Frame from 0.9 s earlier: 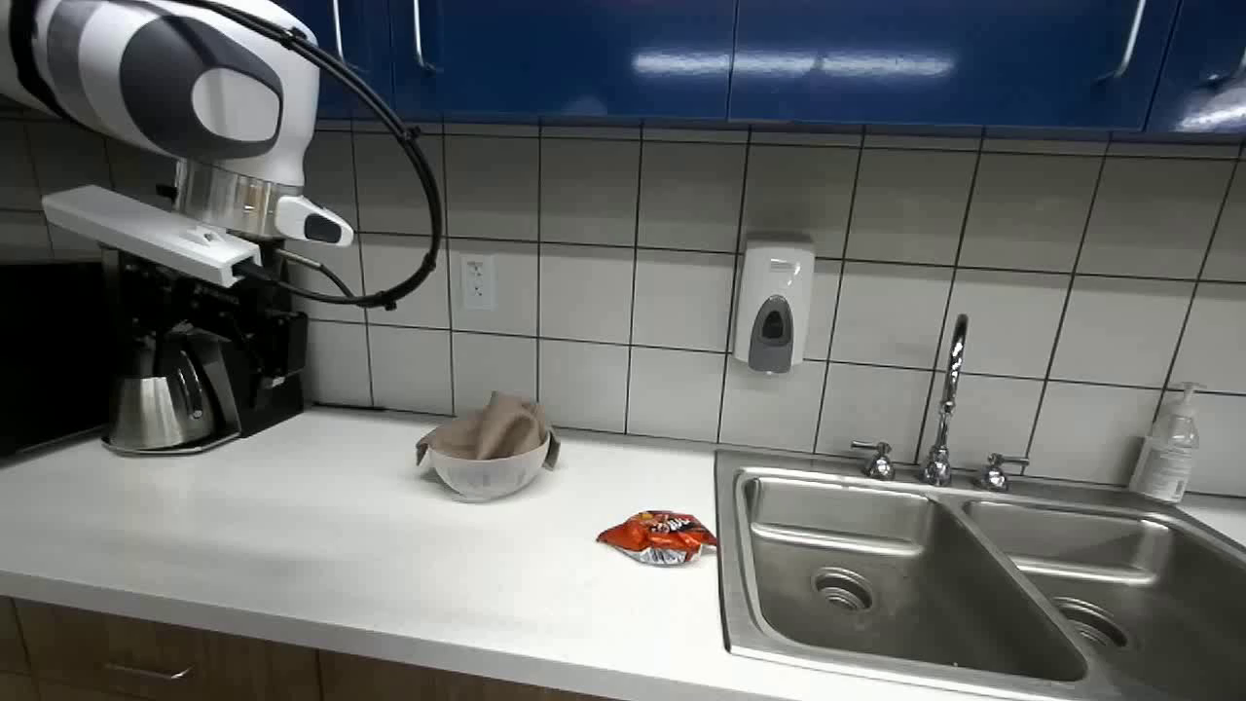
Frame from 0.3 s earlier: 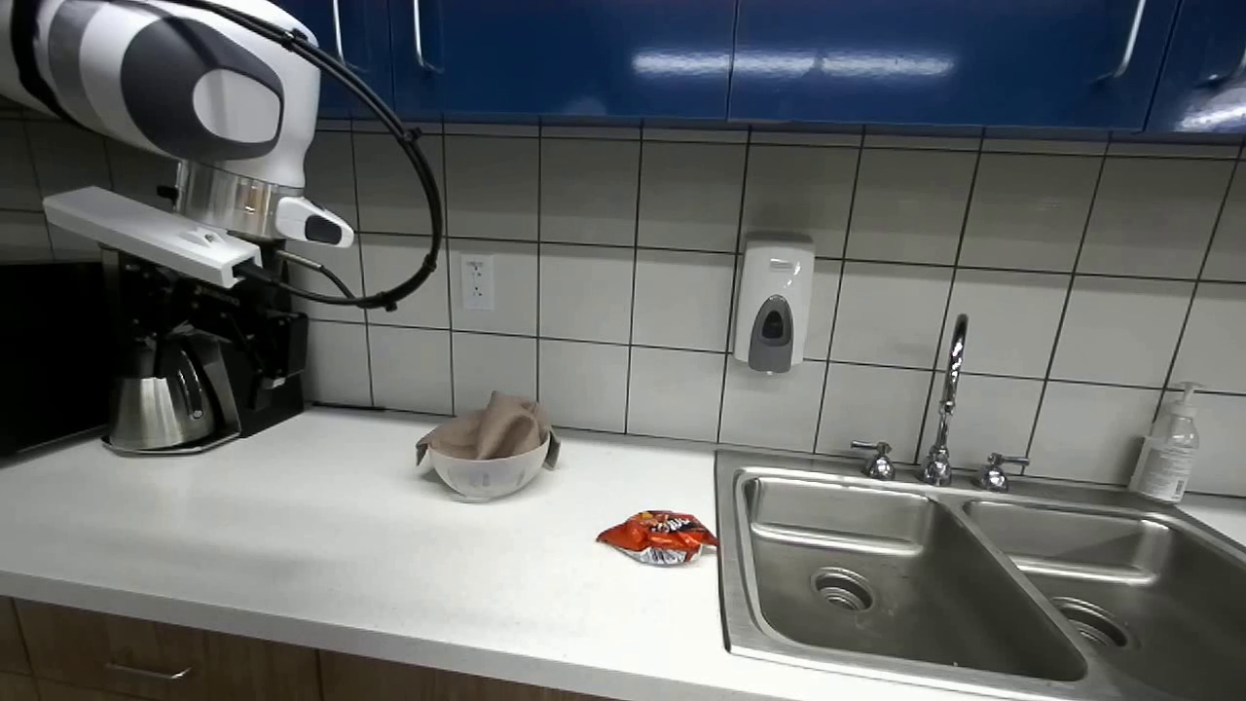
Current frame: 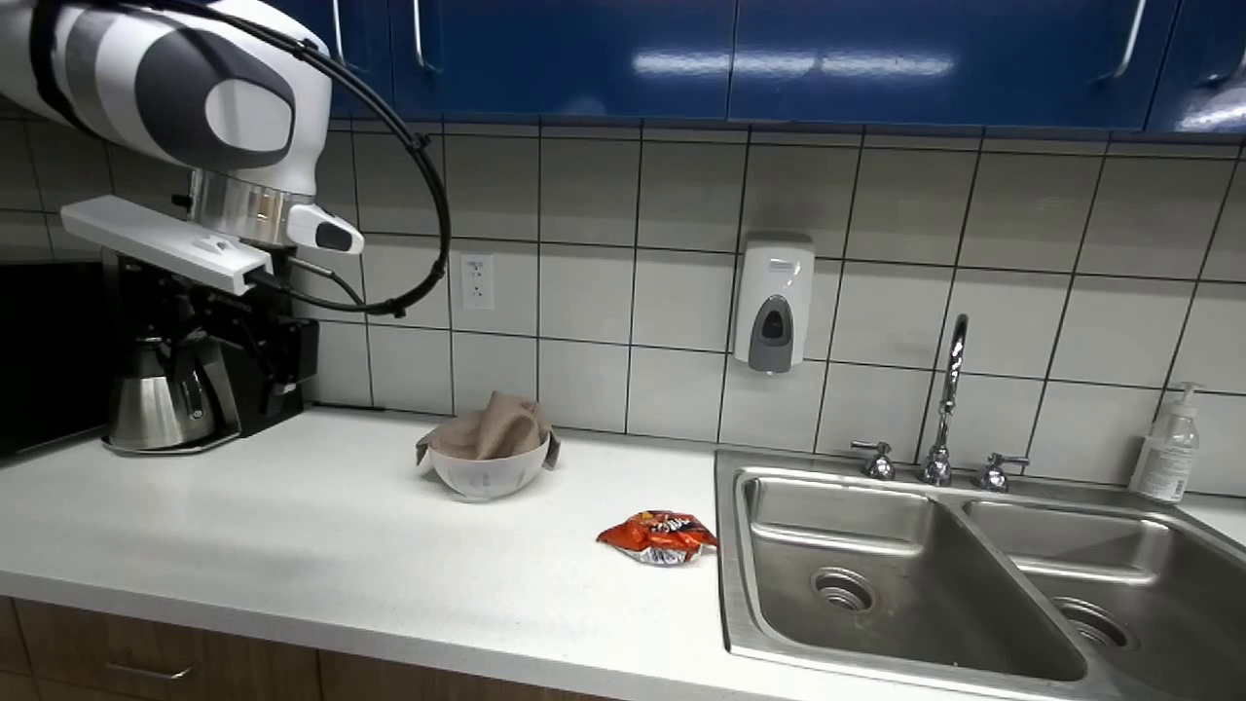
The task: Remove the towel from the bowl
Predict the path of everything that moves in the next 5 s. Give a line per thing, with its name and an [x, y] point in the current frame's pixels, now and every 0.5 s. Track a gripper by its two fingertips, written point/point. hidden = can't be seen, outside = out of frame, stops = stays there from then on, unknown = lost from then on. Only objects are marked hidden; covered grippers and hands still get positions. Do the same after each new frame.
gripper: [272, 410]/[186, 383] [322, 423]/[241, 401] [376, 428]/[300, 412] [420, 426]/[352, 415] [464, 430]/[403, 422] [496, 426]/[439, 422] [509, 428]/[455, 426] [517, 437]/[465, 435] [505, 442]/[477, 441] [489, 441]/[487, 441] [477, 425]/[475, 425]

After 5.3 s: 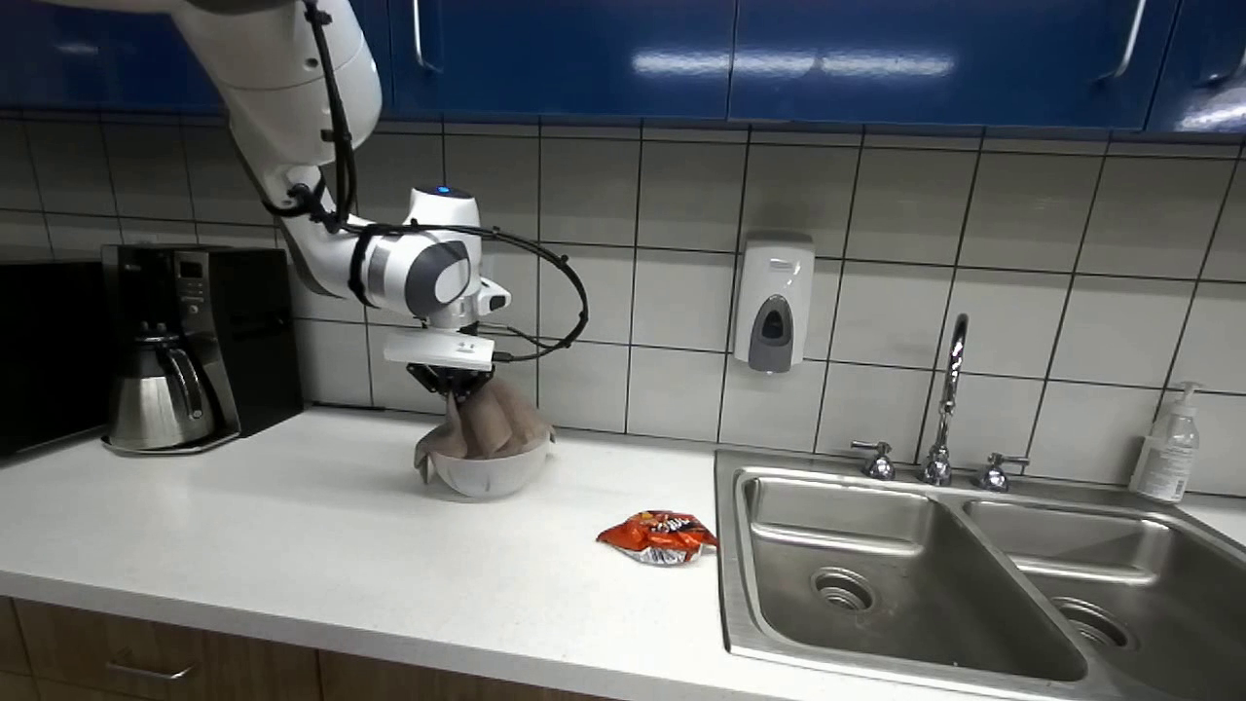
brown towel: [479, 428] [457, 416] [409, 404] [365, 390] [328, 393] [313, 421] [304, 455] [296, 490] stops
gripper: [457, 411]/[455, 411] [427, 392]/[424, 392] [390, 367]/[387, 367] [346, 347]/[343, 347] [310, 346]/[307, 347] [288, 380]/[285, 380] [283, 421]/[281, 421] [276, 454]/[274, 455] [303, 463]/[265, 464] [321, 447]/[245, 448] [309, 431]/[232, 428]

